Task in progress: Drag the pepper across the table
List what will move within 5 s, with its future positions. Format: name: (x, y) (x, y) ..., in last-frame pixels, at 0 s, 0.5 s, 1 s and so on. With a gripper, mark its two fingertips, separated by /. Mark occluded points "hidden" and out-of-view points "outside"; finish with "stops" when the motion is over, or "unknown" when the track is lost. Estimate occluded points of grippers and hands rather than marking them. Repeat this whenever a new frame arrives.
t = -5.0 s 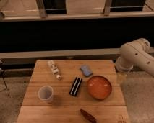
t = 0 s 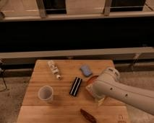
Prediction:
robot's right gripper: (99, 111)/(86, 94) (97, 111)/(82, 97) (96, 110)/(79, 100) (96, 110)/(78, 104) (95, 109)/(77, 107) (95, 108)/(77, 109) (96, 108)/(77, 110) (95, 108)/(78, 111) (95, 108)/(77, 111) (94, 111)/(77, 116) (93, 115)/(76, 122)

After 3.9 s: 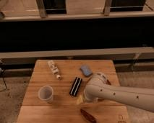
dark red pepper: (89, 117) (88, 117) (88, 117) (88, 116) (88, 115) (88, 113) (88, 111) (87, 110) (87, 108) (87, 107) (87, 105)
robot's right gripper: (95, 108)/(77, 111) (94, 109)/(77, 113) (93, 114)/(76, 122) (91, 116)/outside (89, 117)/outside (85, 119)/(82, 121) (84, 115)/(83, 116) (84, 113)/(83, 114) (84, 111)/(83, 111) (83, 109)/(83, 109) (83, 107)/(82, 108)

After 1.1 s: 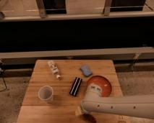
dark red pepper: (88, 118) (88, 116) (88, 114) (88, 113) (88, 111) (87, 110) (87, 108) (87, 106) (87, 105) (87, 103) (87, 102)
robot's right gripper: (93, 115)/(76, 122) (91, 116)/outside (88, 118)/outside (84, 119)/(83, 120) (84, 115)/(83, 116) (84, 113)/(83, 113) (84, 110)/(83, 111) (83, 108)/(83, 109) (83, 107)/(82, 107) (83, 105)/(82, 106) (82, 104)/(81, 104)

